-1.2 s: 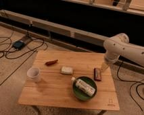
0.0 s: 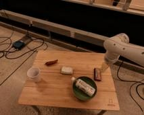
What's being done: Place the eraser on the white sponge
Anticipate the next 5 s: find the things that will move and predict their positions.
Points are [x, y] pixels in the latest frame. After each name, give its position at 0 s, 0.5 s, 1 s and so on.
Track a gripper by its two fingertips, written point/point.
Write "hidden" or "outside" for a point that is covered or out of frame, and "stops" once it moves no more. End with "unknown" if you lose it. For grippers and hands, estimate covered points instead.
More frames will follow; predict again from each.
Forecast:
black eraser with red-edged label: [98, 74] [98, 74] [98, 74] [98, 74] [98, 74] [98, 74] [98, 74] [98, 74] [99, 74] [98, 72] [93, 69]
robot's right gripper: [102, 72]/[113, 62] [102, 72]/[113, 62] [102, 72]/[113, 62] [103, 71]/[114, 62] [100, 71]/[112, 64] [96, 72]/[109, 67] [93, 74]/[106, 71] [94, 75]/[104, 73] [98, 73]/[100, 73] [97, 71]/[98, 71] [91, 68]/[92, 67]

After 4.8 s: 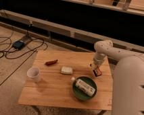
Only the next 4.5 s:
black eraser with red-edged label: [96, 70] [88, 67] [80, 68] [76, 69] [71, 69] [67, 69] stops
robot's right gripper: [95, 69]/[96, 69] [86, 66]/[86, 66] [78, 67]/[78, 67] [75, 69]/[75, 68] [69, 69]/[69, 68] [66, 69]/[66, 68] [65, 68]/[66, 68] [65, 71]/[66, 65] [64, 73]/[67, 62] [65, 73]/[67, 62]

